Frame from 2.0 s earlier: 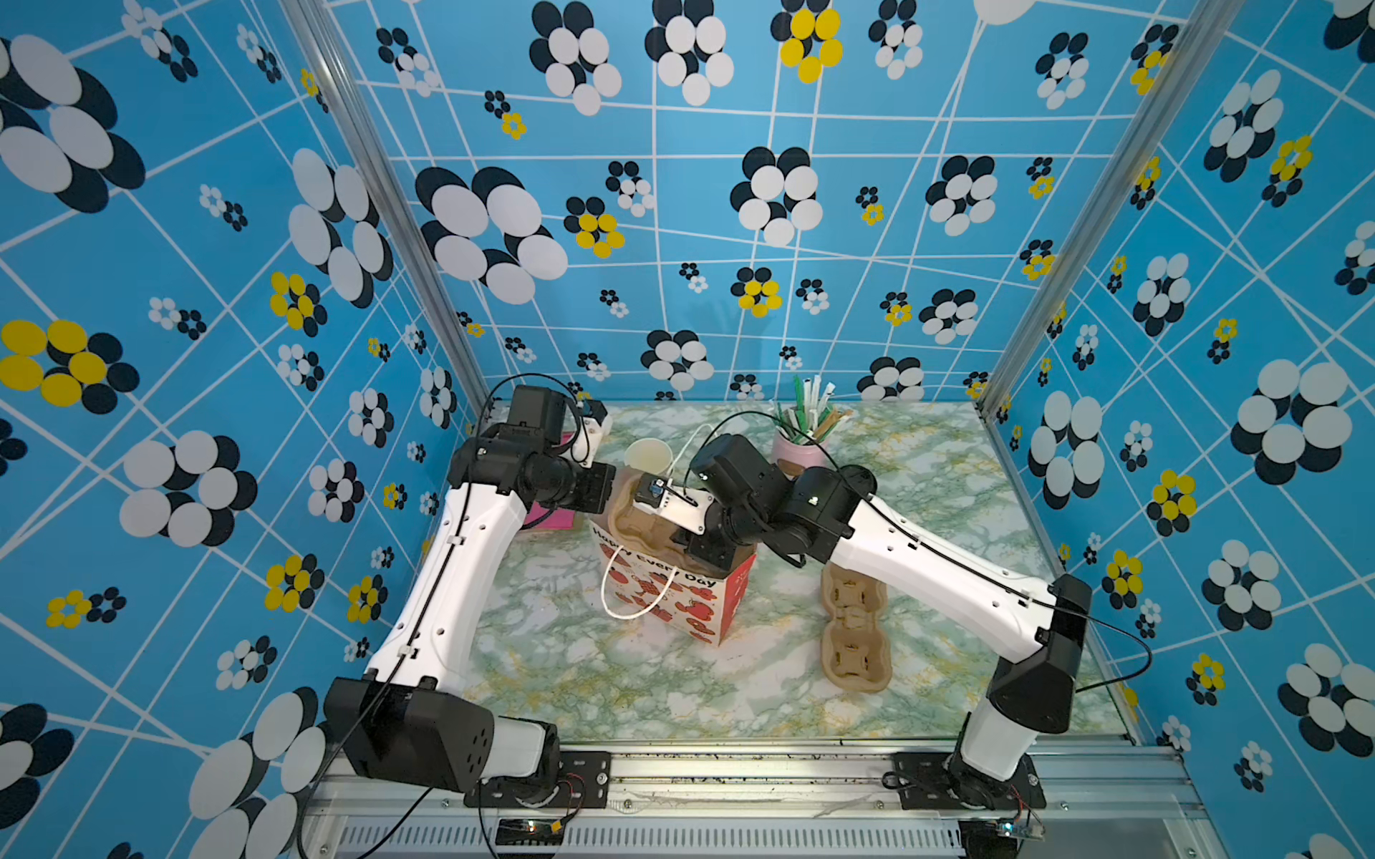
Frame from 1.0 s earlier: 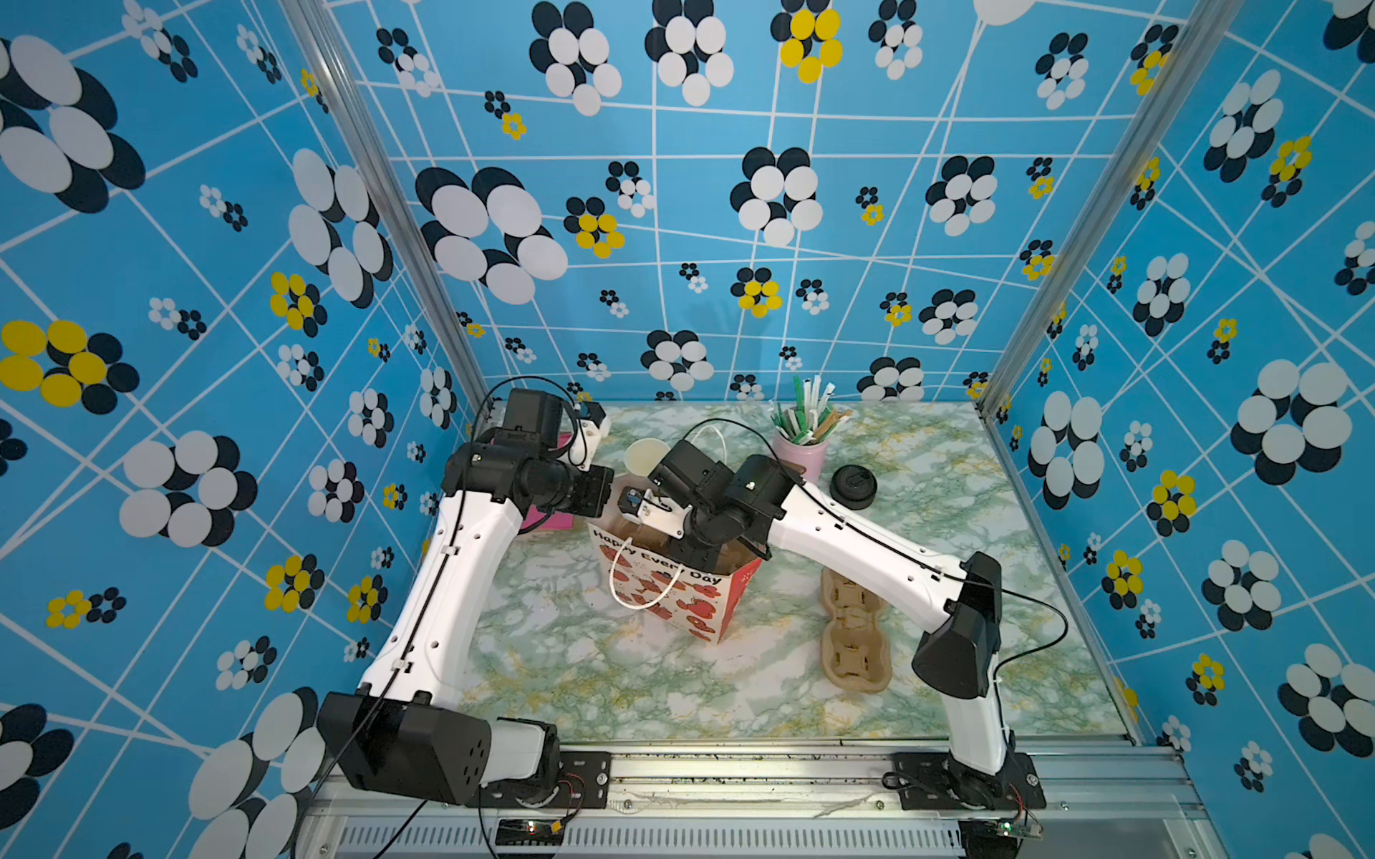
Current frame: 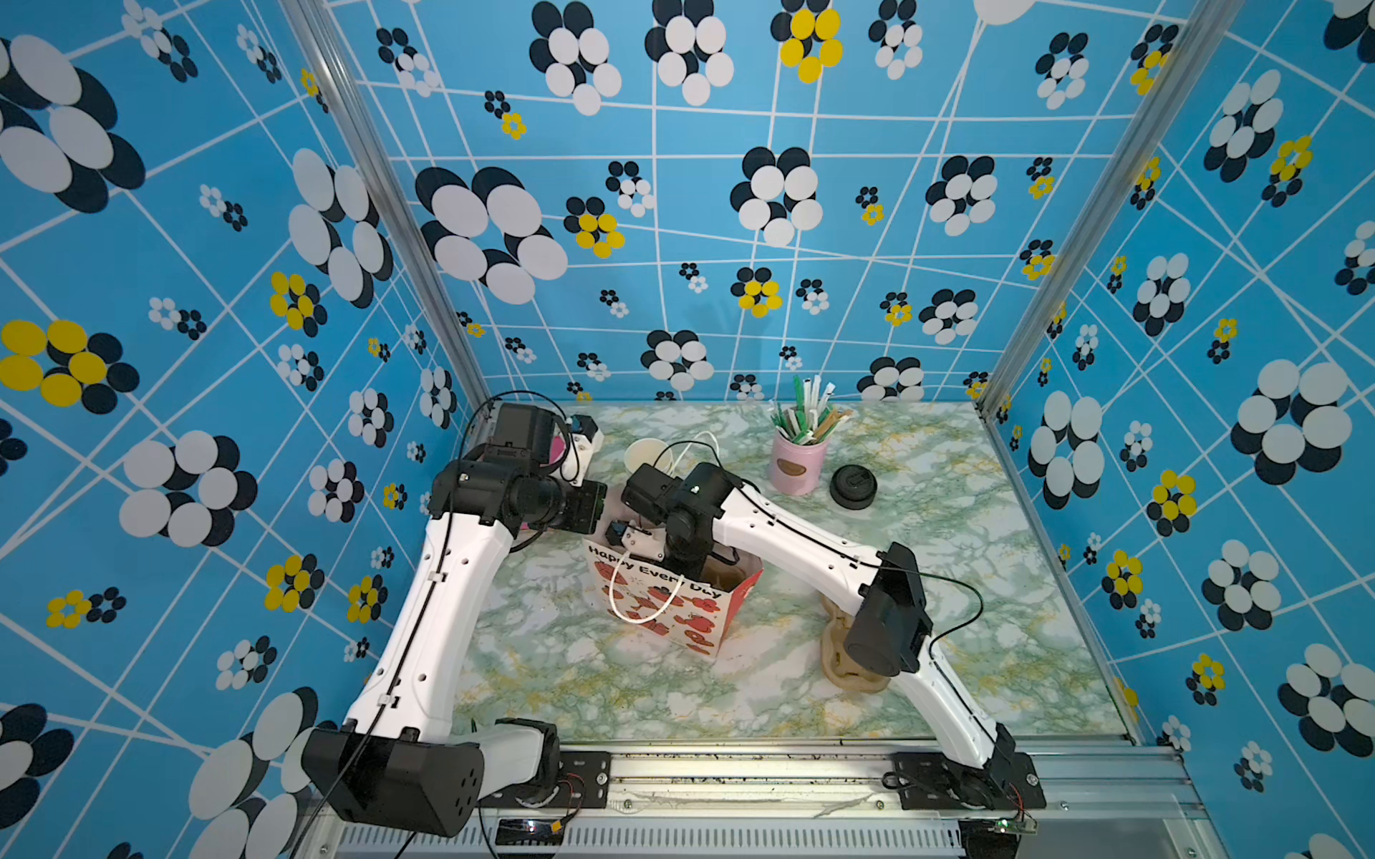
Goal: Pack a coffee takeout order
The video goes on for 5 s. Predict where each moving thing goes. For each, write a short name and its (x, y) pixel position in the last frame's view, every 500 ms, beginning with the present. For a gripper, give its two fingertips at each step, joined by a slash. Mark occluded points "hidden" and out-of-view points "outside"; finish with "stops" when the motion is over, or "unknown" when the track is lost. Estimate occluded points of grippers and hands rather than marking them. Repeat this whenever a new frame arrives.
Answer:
red and white paper bag: (673, 578) (667, 579) (664, 580) (662, 578) (662, 576) (660, 573) (649, 567) (625, 560) stops
robot's left gripper: (602, 505)/(603, 505) (597, 517)/(598, 517) (597, 517)/(598, 517) (596, 517)/(597, 517) (596, 519)/(596, 519) (595, 519)/(595, 519) (582, 519)/(582, 519) (557, 523)/(557, 523) stops
robot's right gripper: (671, 588)/(676, 576) (669, 601)/(674, 589) (669, 602)/(674, 590) (659, 590)/(668, 570) (646, 566)/(656, 545) (641, 543)/(654, 516) (654, 491)/(684, 444) (716, 450)/(764, 412) (722, 482)/(765, 450) (722, 500)/(761, 469) (722, 508)/(755, 481)

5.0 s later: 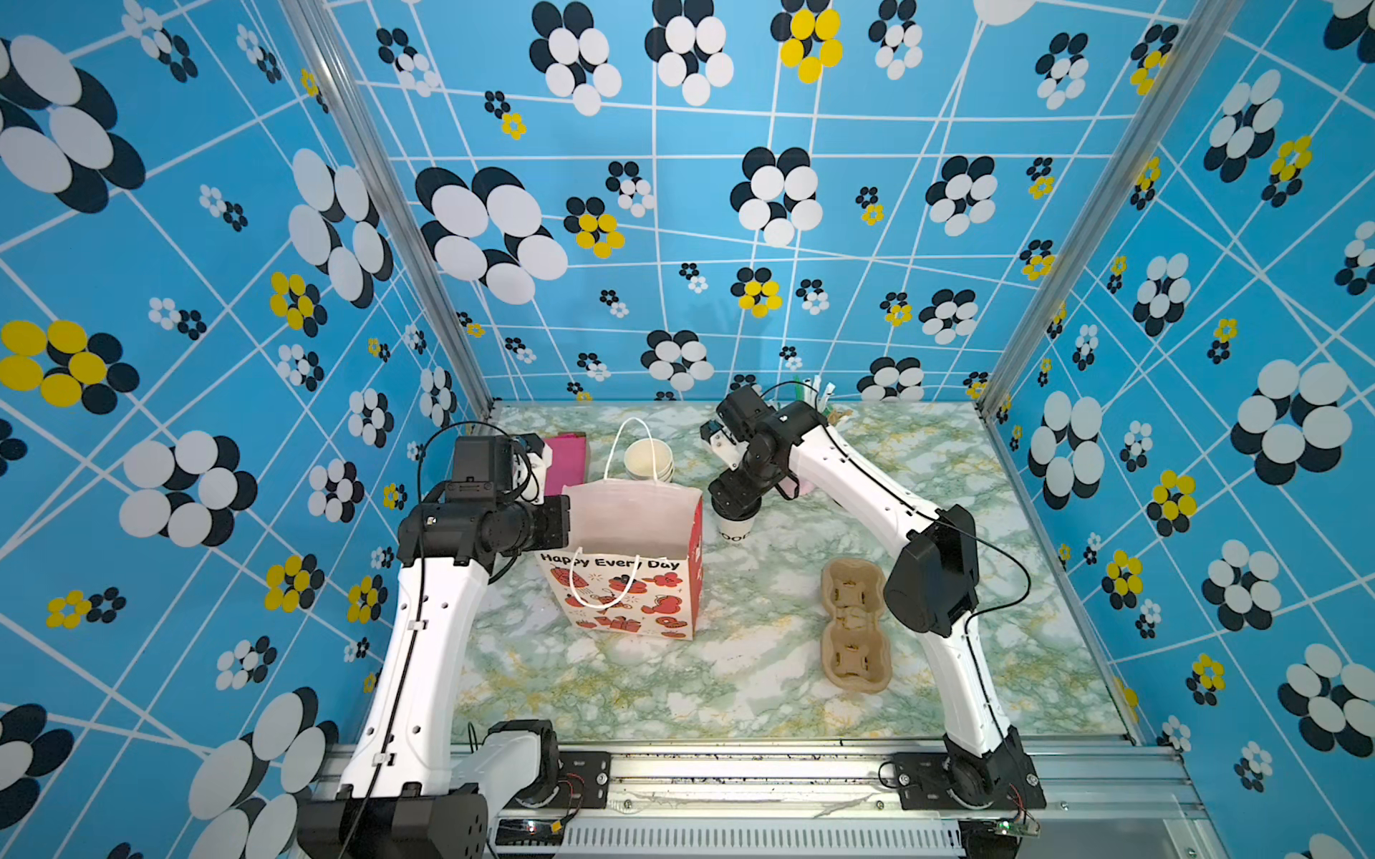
white coffee cup with black lid: (735, 509) (735, 509) (735, 509) (737, 507) (746, 479) (746, 451) (733, 451) (700, 481) (682, 506) (675, 521) (674, 530)
robot's left gripper: (565, 518)/(565, 518) (567, 518)/(567, 518) (567, 517)/(568, 517) (568, 517)/(568, 517) (573, 517)/(573, 517) (576, 514)/(576, 514) (581, 511)/(582, 511) (589, 508)/(589, 508) stops
robot's right gripper: (722, 508)/(755, 481) (723, 509)/(752, 486) (724, 507)/(750, 487) (725, 507)/(750, 486) (735, 479)/(763, 457) (744, 453)/(773, 429) (733, 456)/(761, 427) (703, 486)/(727, 453) (677, 512)/(700, 479) (664, 528)/(686, 495) (663, 538)/(684, 505)

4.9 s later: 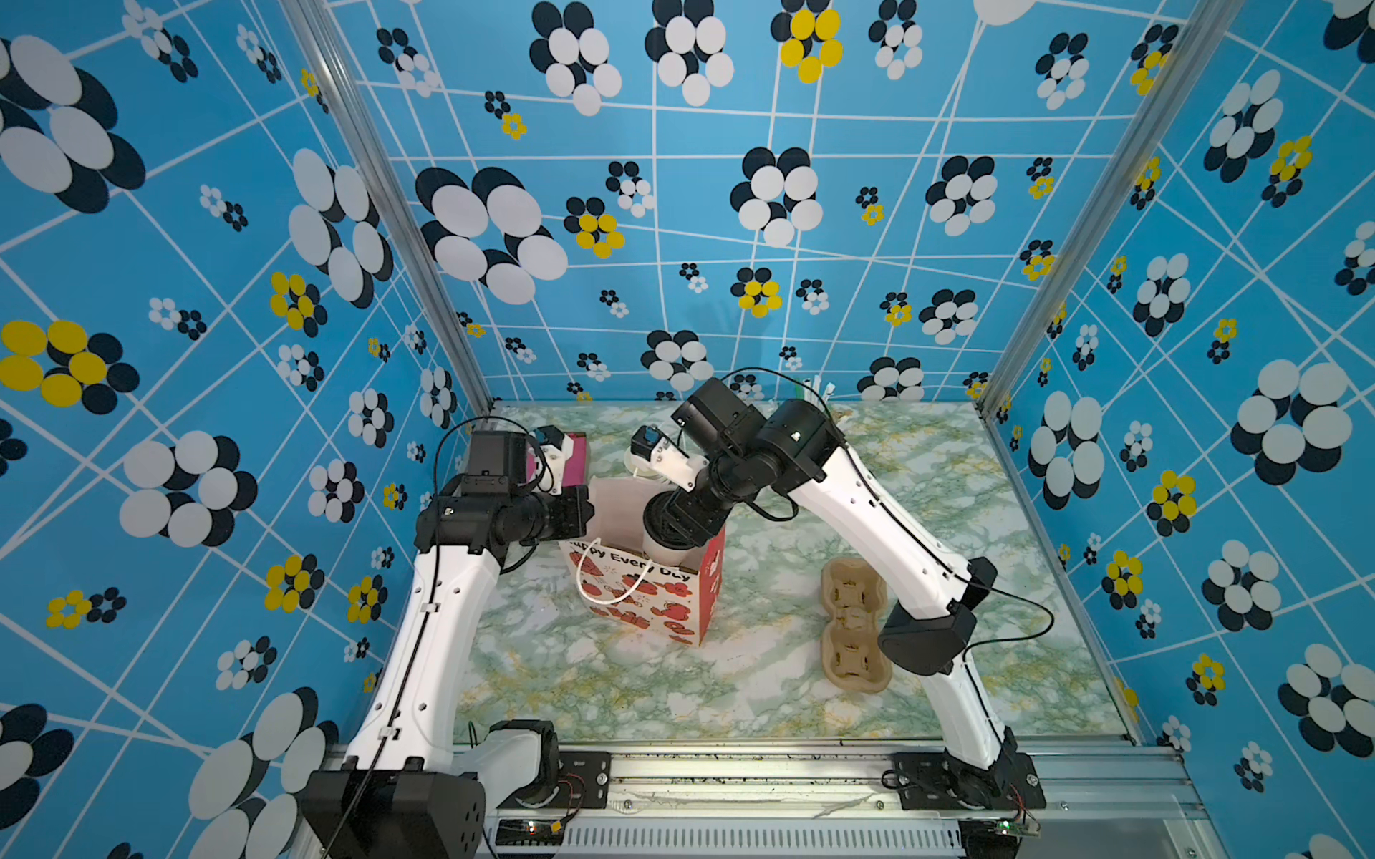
white coffee cup with black lid: (675, 528) (673, 538) (678, 545) (682, 552) (685, 555) (685, 559) stops
robot's right gripper: (665, 534)/(686, 501) (663, 542)/(684, 509) (670, 549)/(690, 515) (675, 553)/(695, 519) (677, 556)/(696, 522) (675, 562)/(694, 529) (676, 565)/(694, 532) stops

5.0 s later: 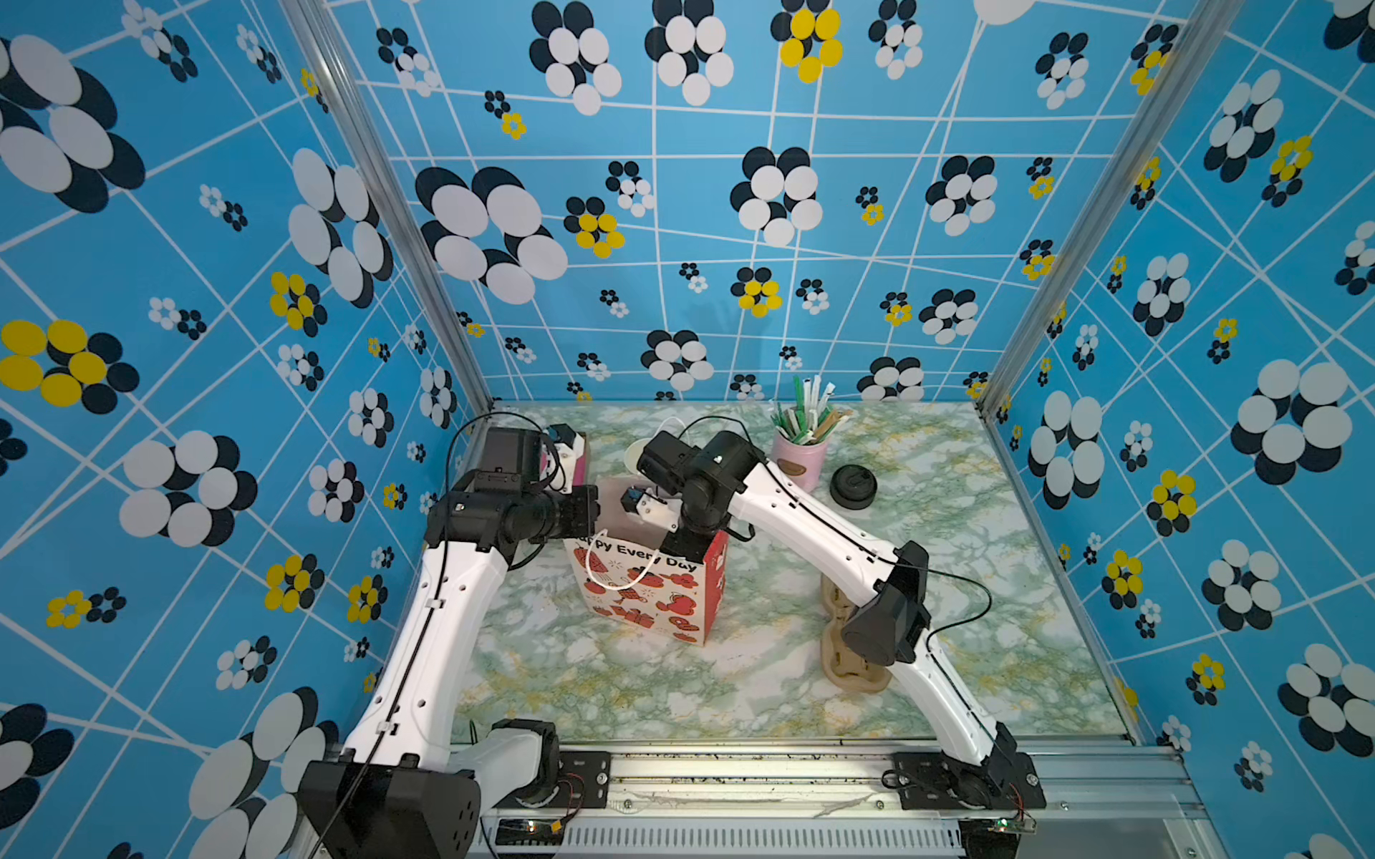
robot's left gripper: (599, 507)/(599, 507) (601, 506)/(601, 506) (601, 506)/(602, 506) (602, 507)/(602, 507) (602, 507)/(602, 507) (587, 505)/(610, 505) (567, 479)/(610, 480) (540, 485)/(594, 483) (546, 489)/(598, 486) stops
robot's right gripper: (678, 573)/(695, 540) (675, 571)/(694, 536) (667, 561)/(690, 520) (656, 543)/(684, 497) (652, 505)/(685, 455) (685, 486)/(724, 433) (726, 451)/(771, 413) (760, 427)/(789, 410) (766, 422)/(784, 410) (766, 432)/(779, 422) (770, 432)/(781, 423)

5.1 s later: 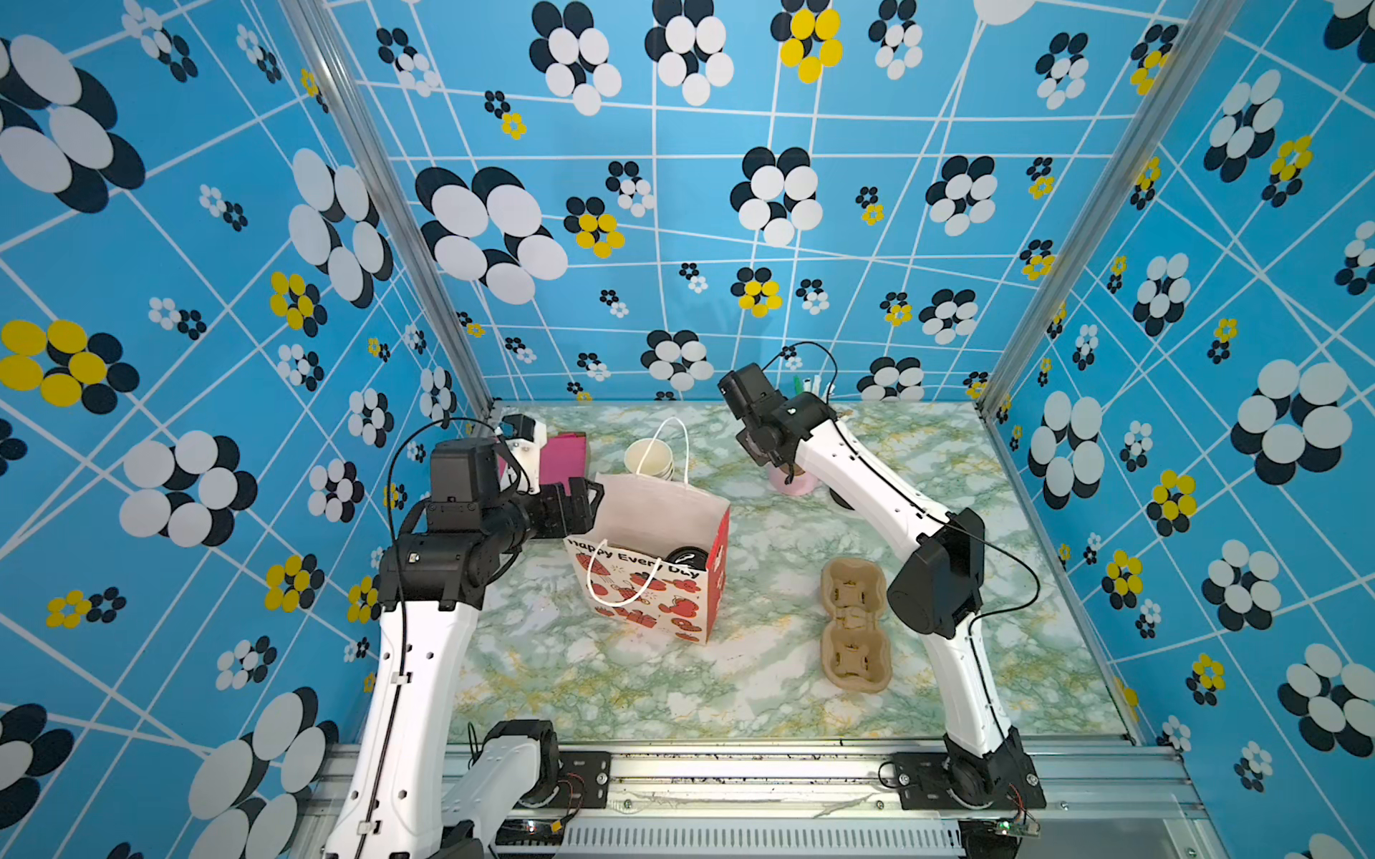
white wrapped straw: hidden hidden hidden (782, 432) (769, 416) (748, 401) (723, 405) (703, 434) (684, 486) (669, 516) (663, 537)
robot's right gripper: (771, 431)/(781, 423) (778, 425)/(779, 424) (783, 412)/(784, 411) (791, 390)/(792, 389) (810, 371)/(811, 369) (787, 381)/(789, 380) (768, 393)/(769, 392) (754, 413)/(755, 411) (717, 460)/(718, 459) (685, 486)/(686, 485) (672, 505)/(673, 504)

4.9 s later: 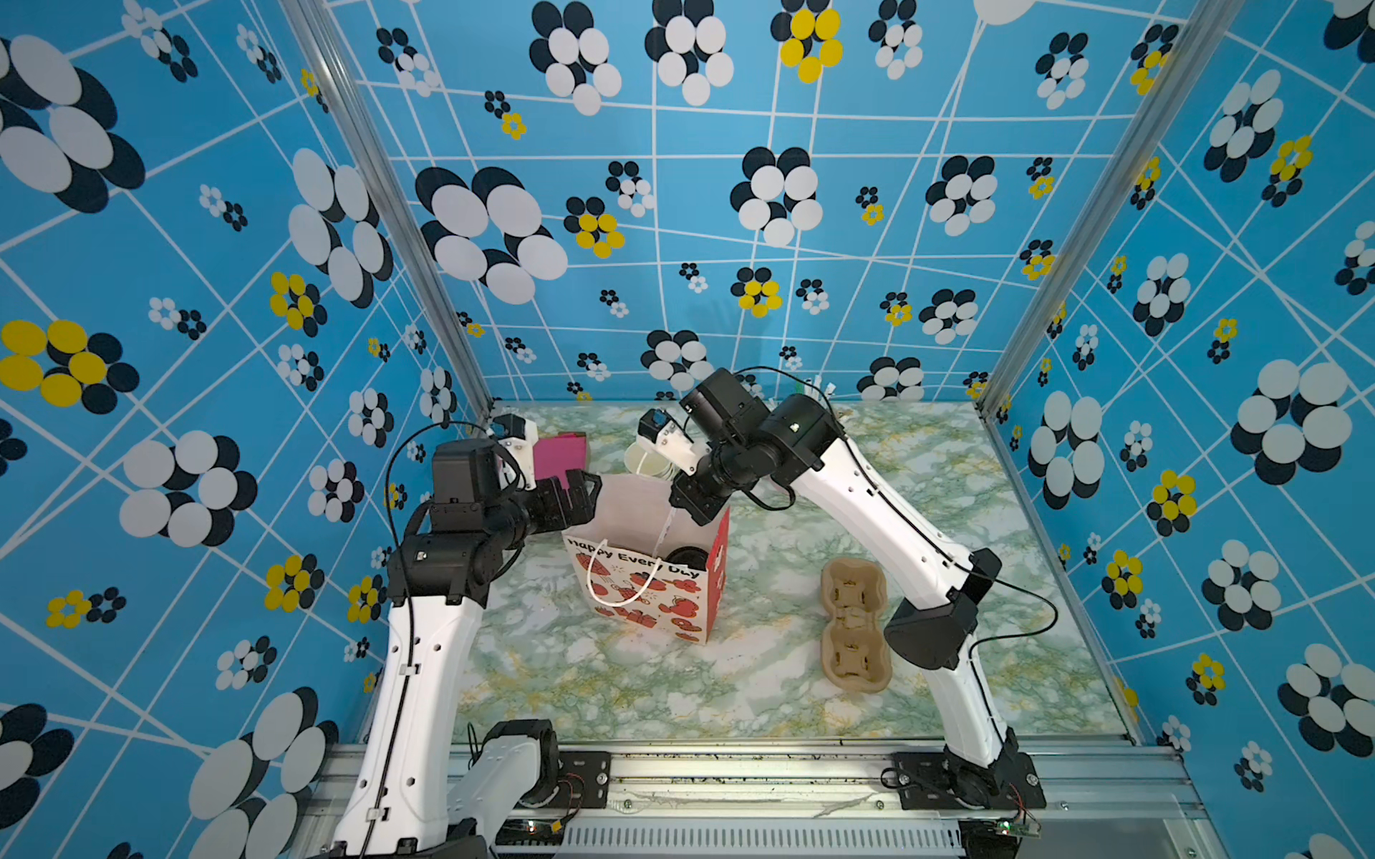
white wrapped straw: (664, 535) (660, 545) (648, 529) (636, 512) (664, 498) (654, 509) (653, 531) (663, 547) (662, 558) (662, 548) (664, 537)
robot's left gripper: (545, 488)/(598, 479) (545, 491)/(597, 481) (538, 491)/(590, 478) (510, 508)/(555, 480) (512, 528)/(537, 487) stops
robot's right gripper: (673, 503)/(674, 502) (662, 519)/(663, 517) (651, 520)/(663, 507) (653, 493)/(683, 457) (697, 479)/(741, 432) (676, 469)/(716, 428) (656, 495)/(696, 453) (666, 520)/(702, 477) (658, 545)/(690, 505) (659, 528)/(693, 499) (670, 496)/(711, 472)

